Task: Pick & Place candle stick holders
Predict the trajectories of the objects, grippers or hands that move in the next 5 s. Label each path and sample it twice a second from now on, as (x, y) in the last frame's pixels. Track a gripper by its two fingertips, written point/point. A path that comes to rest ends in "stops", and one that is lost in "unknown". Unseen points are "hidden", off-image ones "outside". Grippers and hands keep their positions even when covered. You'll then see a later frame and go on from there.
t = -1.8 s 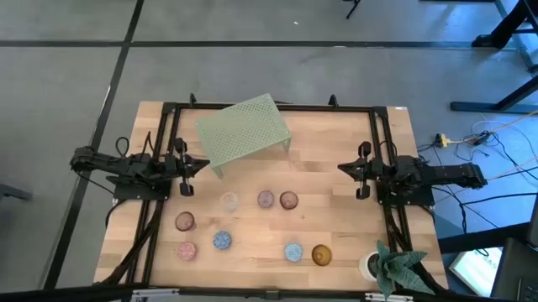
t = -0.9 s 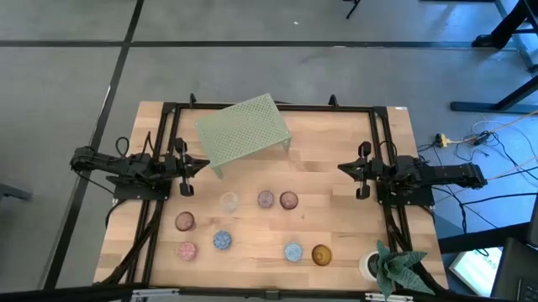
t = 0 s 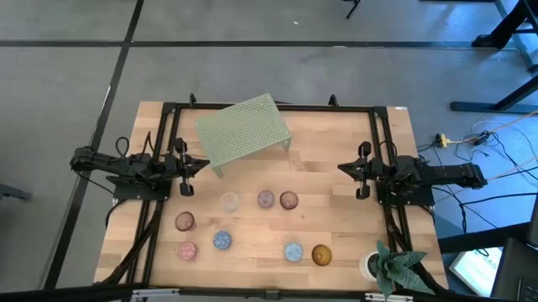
robot's left gripper: (210, 162)/(210, 162) (210, 162)/(210, 162) (210, 162)/(210, 162) (210, 162)/(210, 162) (210, 162)/(210, 162) (210, 162)/(210, 162) (203, 146)/(204, 154) (207, 150)/(208, 160) (203, 184)/(203, 193) (193, 207)/(194, 216) (185, 211)/(186, 220)
robot's right gripper: (338, 167)/(338, 166) (338, 167)/(338, 166) (338, 167)/(338, 166) (338, 167)/(338, 166) (339, 165)/(340, 164) (345, 159)/(345, 158) (354, 158)/(355, 149) (348, 159)/(349, 148) stops

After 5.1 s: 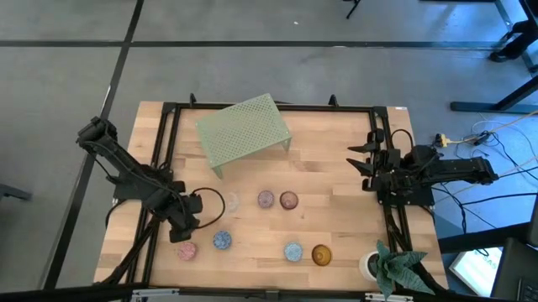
pink glass candle holder: hidden hidden hidden hidden hidden (200, 207) (201, 194) (208, 165) (211, 144) (207, 133) (205, 123)
robot's left gripper: (185, 211)/(186, 219) (183, 209)/(184, 217) (186, 212)/(186, 213) (186, 203)/(186, 203) (192, 199)/(192, 199) (194, 202)/(194, 202) (195, 186)/(195, 186) (201, 158)/(201, 158) (203, 137)/(203, 137) (195, 126)/(195, 126) (198, 122)/(199, 122)

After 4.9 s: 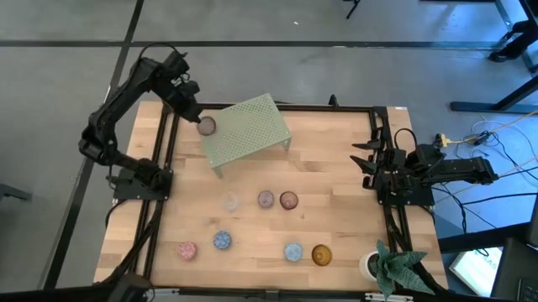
pink glass candle holder: (207, 126) (198, 113) hidden (184, 123) (182, 122) hidden hidden hidden hidden hidden hidden
robot's left gripper: (198, 122)/(199, 123) (196, 127)/(196, 127) (199, 116)/(199, 116) (191, 118)/(191, 118) (178, 118)/(184, 123) (176, 134)/(181, 141) (175, 157)/(179, 164) (177, 166)/(179, 173) (182, 168)/(186, 175) (181, 170)/(184, 177) (179, 173)/(181, 177)

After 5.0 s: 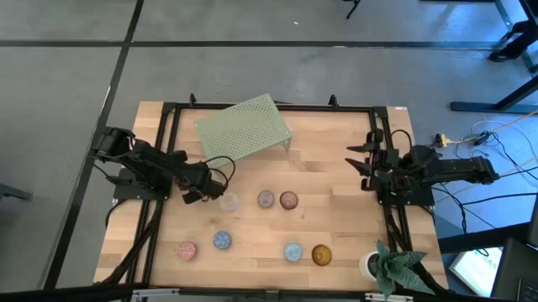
pink glass candle holder: hidden hidden (202, 185) (205, 164) (206, 137) (203, 120) stops
robot's left gripper: (179, 173)/(181, 177) (177, 177)/(177, 178) (188, 182)/(188, 182) (200, 155)/(201, 156) (204, 131)/(204, 132) (196, 116)/(197, 117) (194, 119)/(195, 120) (194, 119)/(195, 120) (195, 119)/(196, 120) (192, 117)/(194, 120) (194, 114)/(198, 118)

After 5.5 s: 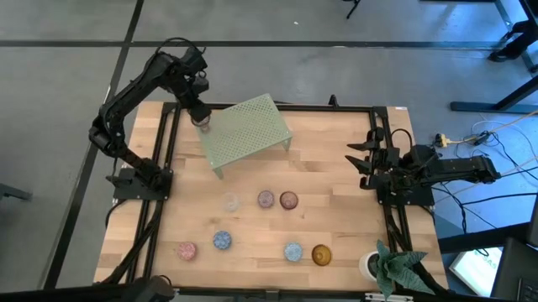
robot's left gripper: (194, 110)/(198, 114) (199, 97)/(203, 102) (216, 124)/(217, 127) (226, 172)/(226, 172) (224, 194)/(225, 196) (227, 197)/(228, 203) (231, 186)/(232, 192) (206, 165)/(210, 171) (195, 153)/(202, 159) (197, 143)/(206, 148) (208, 150)/(216, 156)

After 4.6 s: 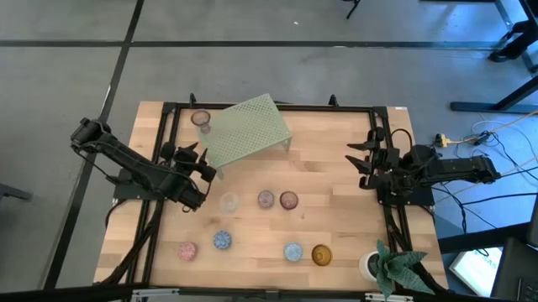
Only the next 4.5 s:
robot's left gripper: (199, 142)/(207, 148) (209, 150)/(217, 156) (193, 133)/(199, 142) (187, 139)/(193, 146) (186, 134)/(189, 137) (189, 138)/(189, 138) (186, 132)/(187, 132) (193, 128)/(193, 128) (197, 126)/(197, 126) (203, 126)/(203, 126)

